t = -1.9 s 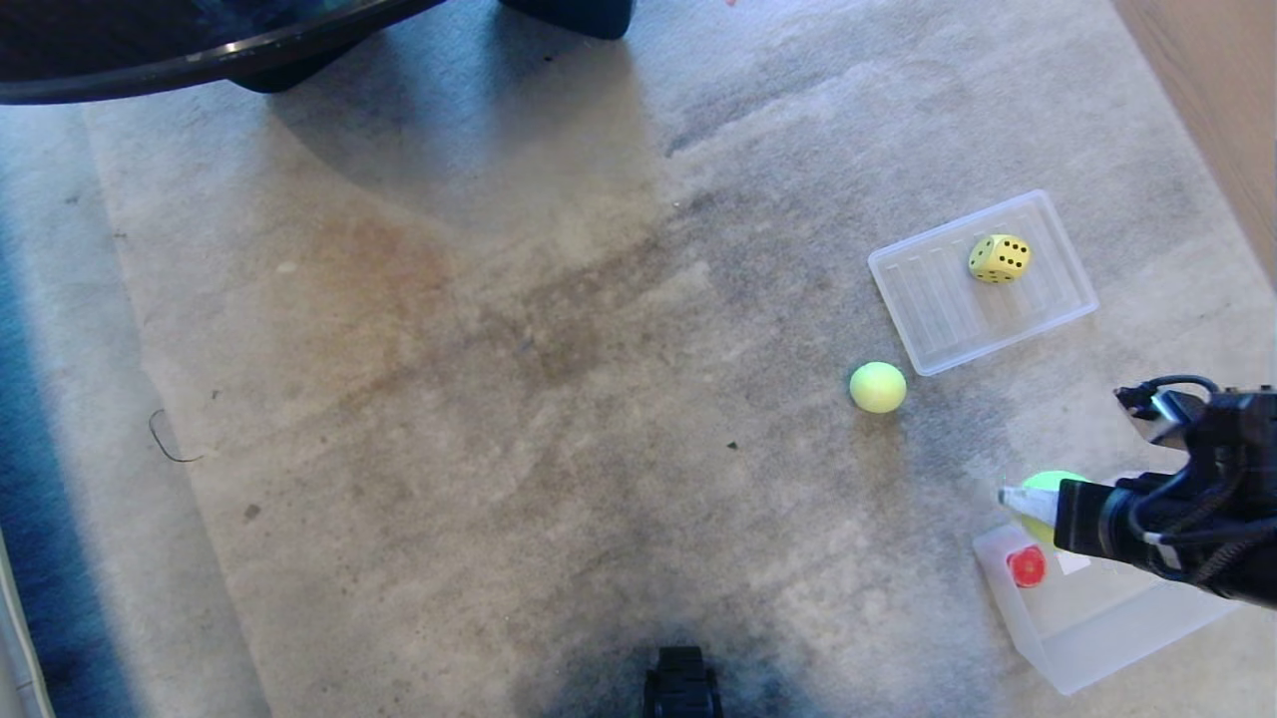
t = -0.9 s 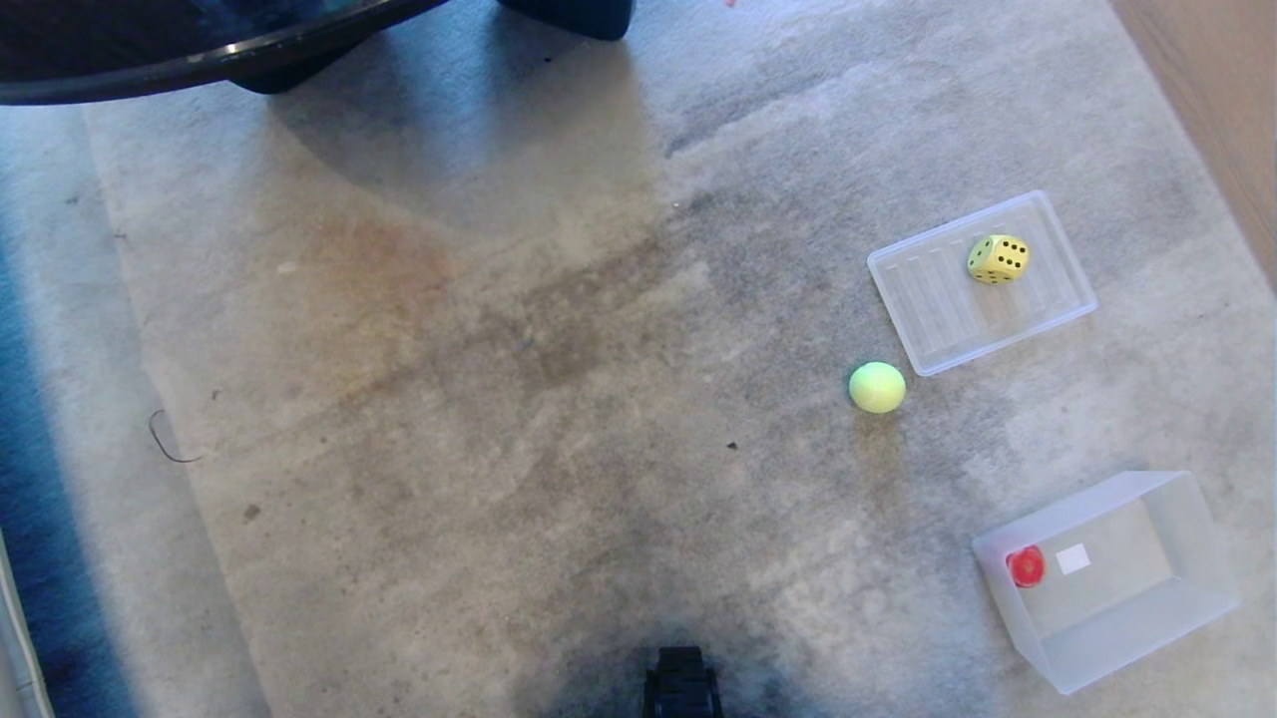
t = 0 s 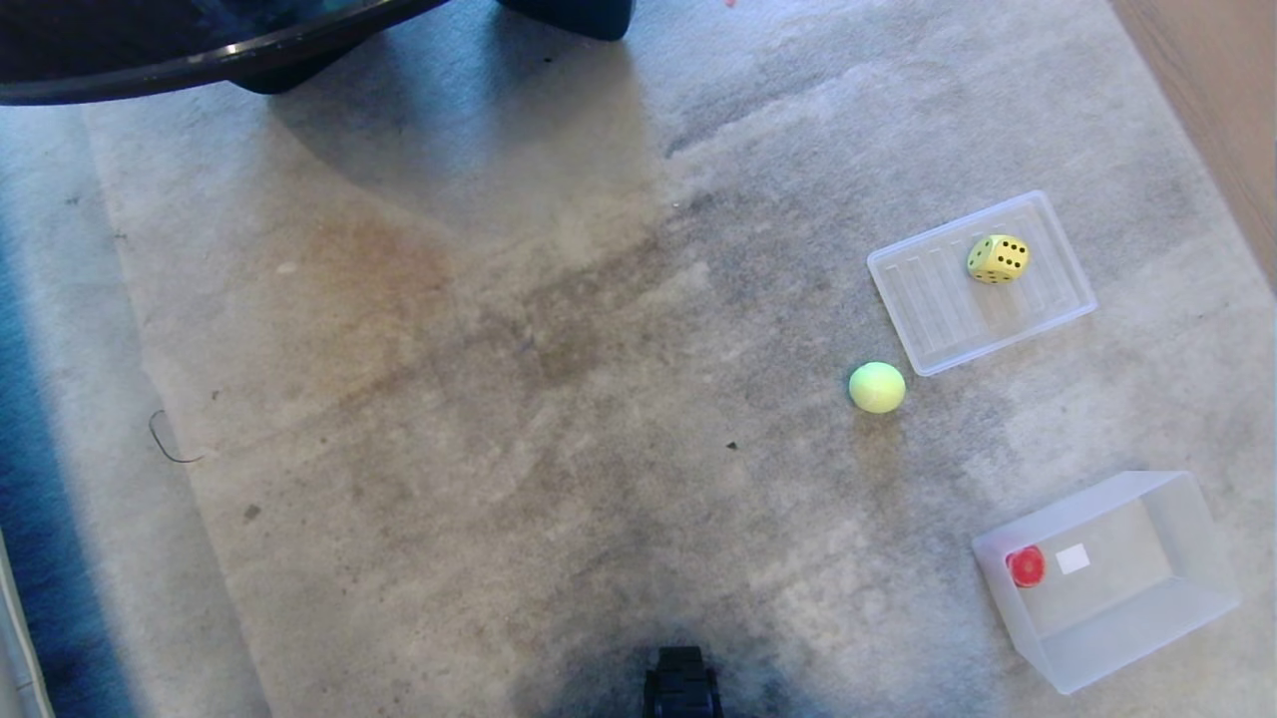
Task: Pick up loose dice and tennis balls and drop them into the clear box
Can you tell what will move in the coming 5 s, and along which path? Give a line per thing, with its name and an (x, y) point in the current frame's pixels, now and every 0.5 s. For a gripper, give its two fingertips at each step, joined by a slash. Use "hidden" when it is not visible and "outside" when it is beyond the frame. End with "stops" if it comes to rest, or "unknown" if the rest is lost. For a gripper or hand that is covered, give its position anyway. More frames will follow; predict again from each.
yellow-green tennis ball: hidden hidden hidden hidden hidden hidden hidden hidden (1119, 508) (1053, 512) (1020, 515)
yellow-green tennis ball: (878, 387) (875, 386) (828, 373) (774, 361) stops
robot's right gripper: outside outside outside outside outside outside outside (1193, 535)/(1271, 556) (1087, 477)/(1148, 505) (1022, 490)/(1068, 519) (996, 501)/(1047, 533)

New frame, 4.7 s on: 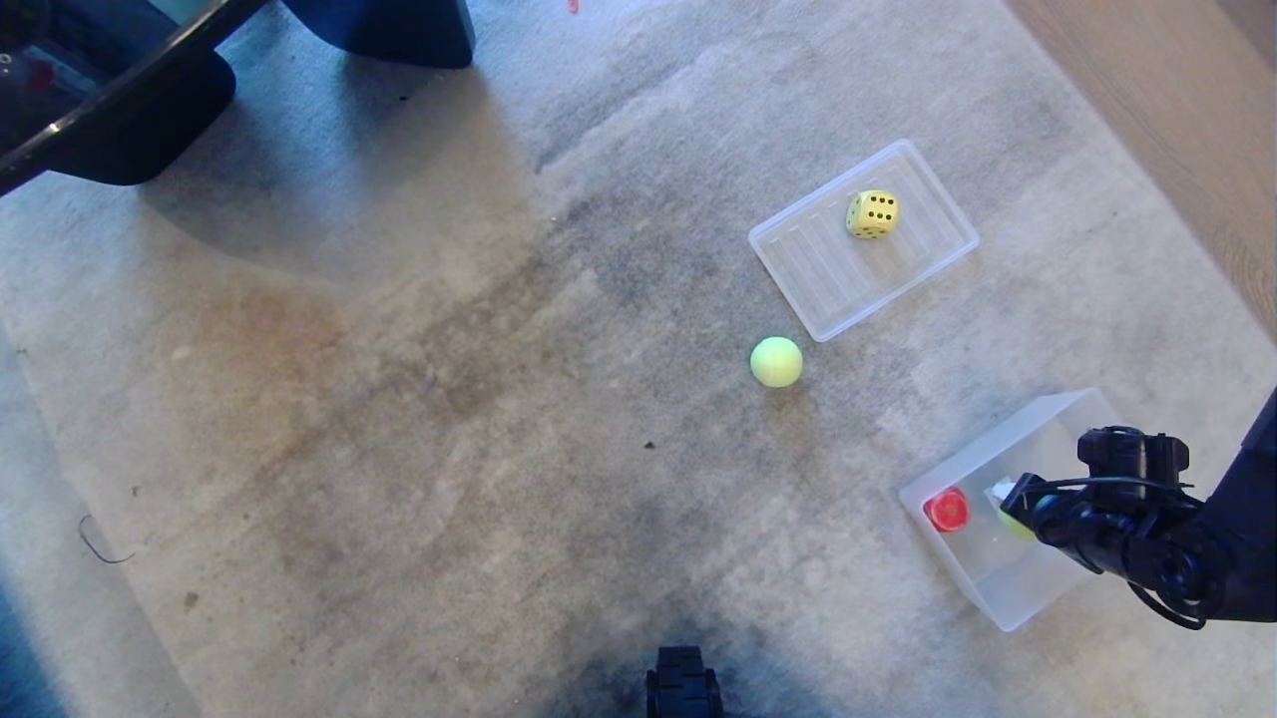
yellow-green tennis ball: (1026, 513) (1016, 518) (1008, 523) (1008, 523) (1008, 523) (1008, 523) (1004, 522) (999, 521) (1052, 582) (1080, 616) (1083, 620)
yellow-green tennis ball: (776, 361) (776, 361) (776, 361) (776, 361) (776, 361) (776, 361) (775, 362) (773, 363) (862, 393) (912, 410) (918, 413)
robot's right gripper: (1006, 496)/(1049, 523) (998, 497)/(1060, 534) (1080, 493)/(1135, 521) (1234, 593)/(1237, 594) outside outside stops

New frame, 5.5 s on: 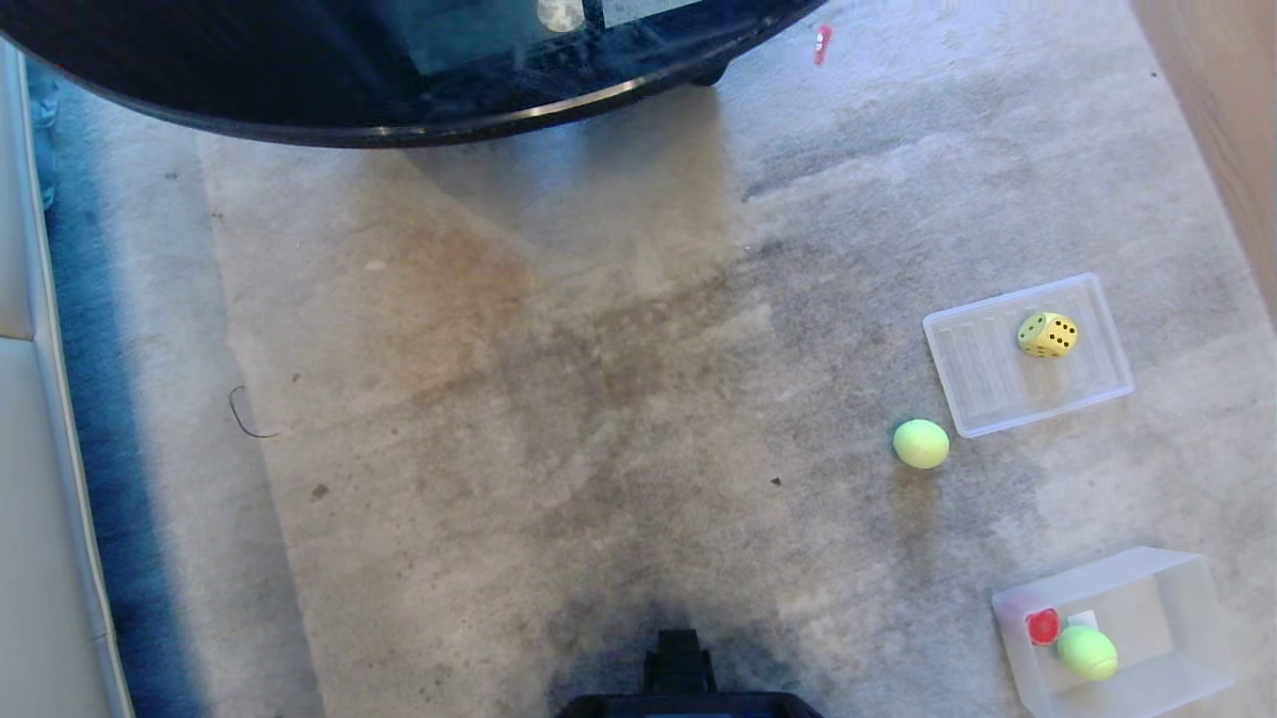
yellow-green tennis ball: (920, 443) (922, 463) (925, 462) (944, 445) stops
robot's right gripper: outside outside outside outside outside outside (1101, 531)/(1103, 532) (985, 468)/(1021, 480) (947, 451)/(1010, 472) (922, 444)/(992, 468) (916, 430)/(986, 457)

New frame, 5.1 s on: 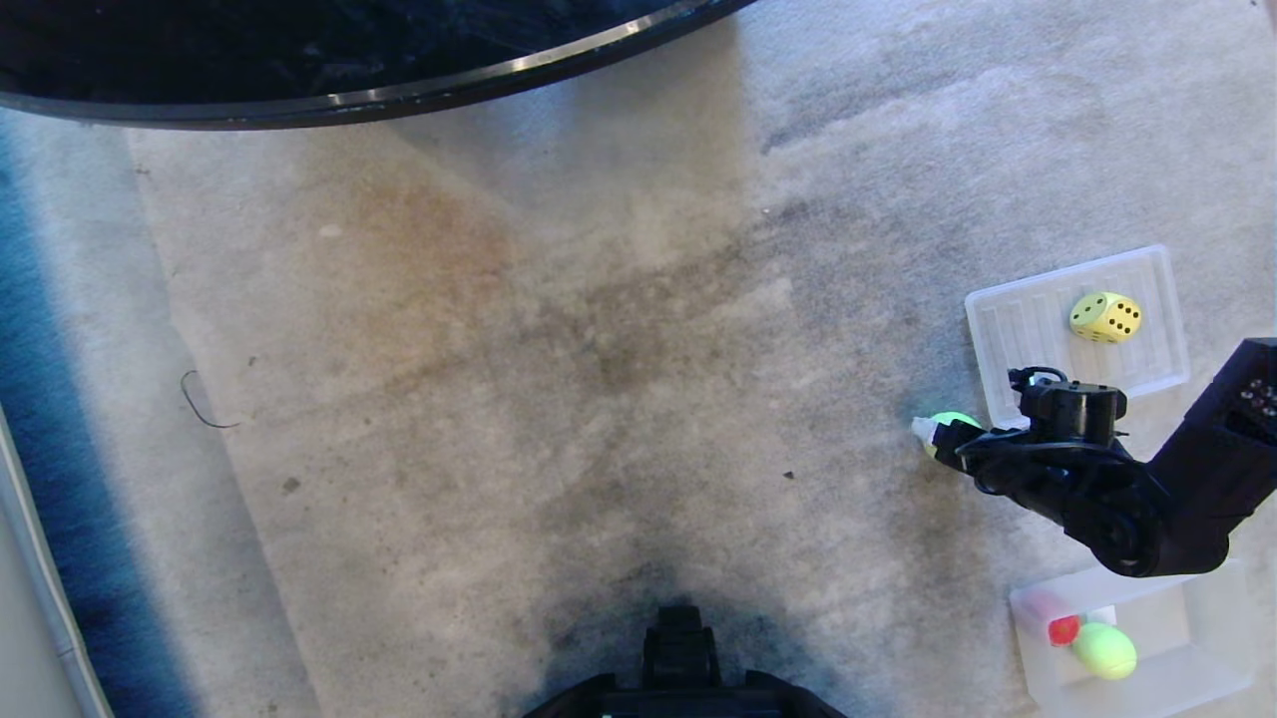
yellow-green tennis ball: (952, 439) (966, 440) (1055, 471) (1191, 578) hidden hidden hidden hidden hidden hidden hidden
robot's right gripper: (918, 428)/(983, 453) (935, 432)/(977, 448) (1007, 437)/(1061, 453) (1168, 609)/(1243, 618) outside outside stops

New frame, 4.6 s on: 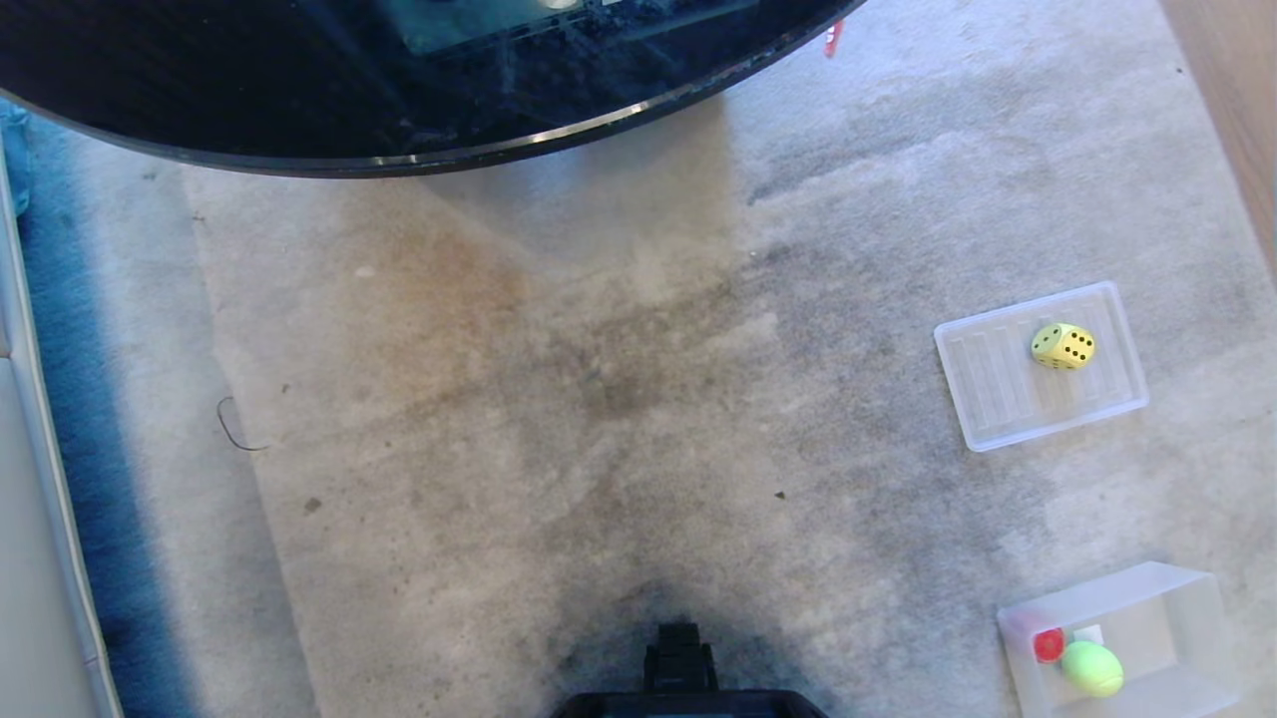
yellow-green tennis ball: (1091, 668) (1090, 670) (1089, 670) (1051, 610) (977, 535) (953, 510) stops
yellow-green tennis ball: hidden hidden hidden hidden hidden hidden hidden hidden hidden (1098, 509) (1018, 479)
robot's right gripper: outside outside outside outside outside outside outside outside (1229, 567)/outside (1051, 492)/(1106, 522) (1022, 457)/(1063, 495)

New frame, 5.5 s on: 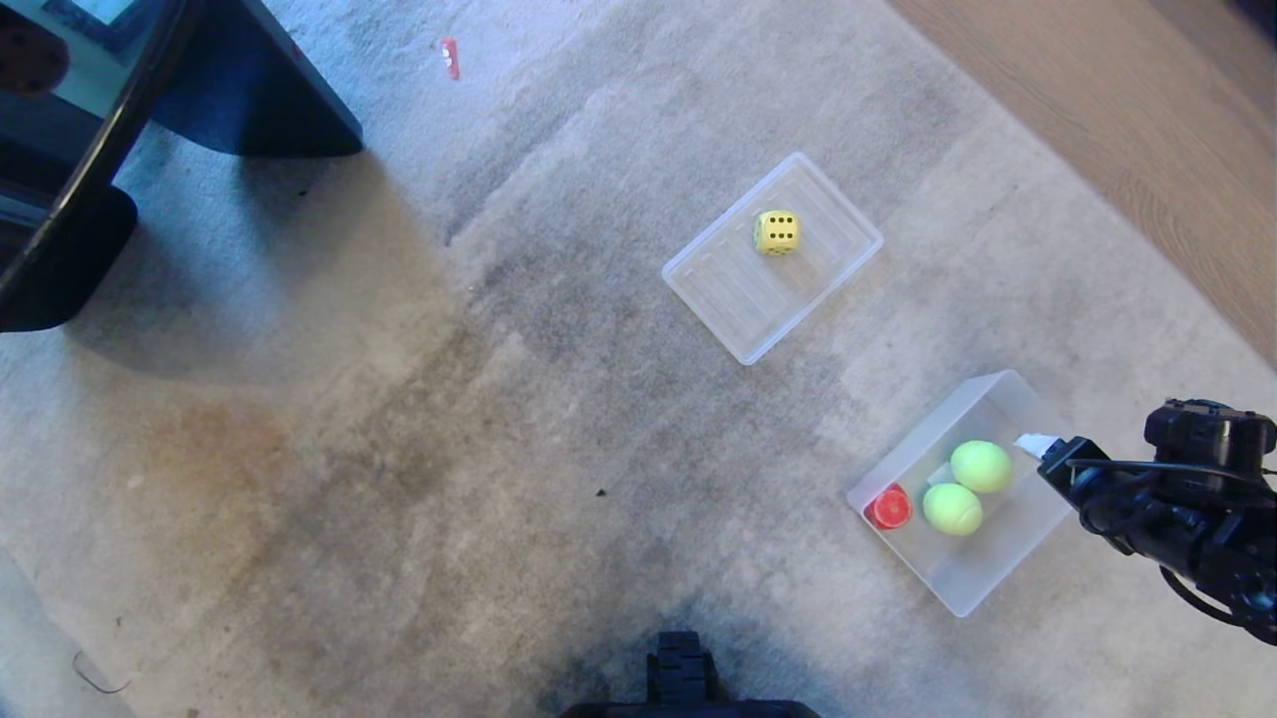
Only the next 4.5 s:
yellow-green tennis ball: (952, 509) (952, 509) (952, 509) (952, 509) (952, 509) (951, 508) (950, 507) (948, 507) (1010, 563) (1054, 602)
yellow-green tennis ball: (980, 467) (974, 463) (974, 463) (974, 463) (974, 463) (973, 462) (972, 462) (970, 461) (1039, 522) (1088, 564)
robot's right gripper: (1025, 446)/(1084, 499) (1111, 475)/(1165, 519) (1272, 684)/(1274, 685) outside stops

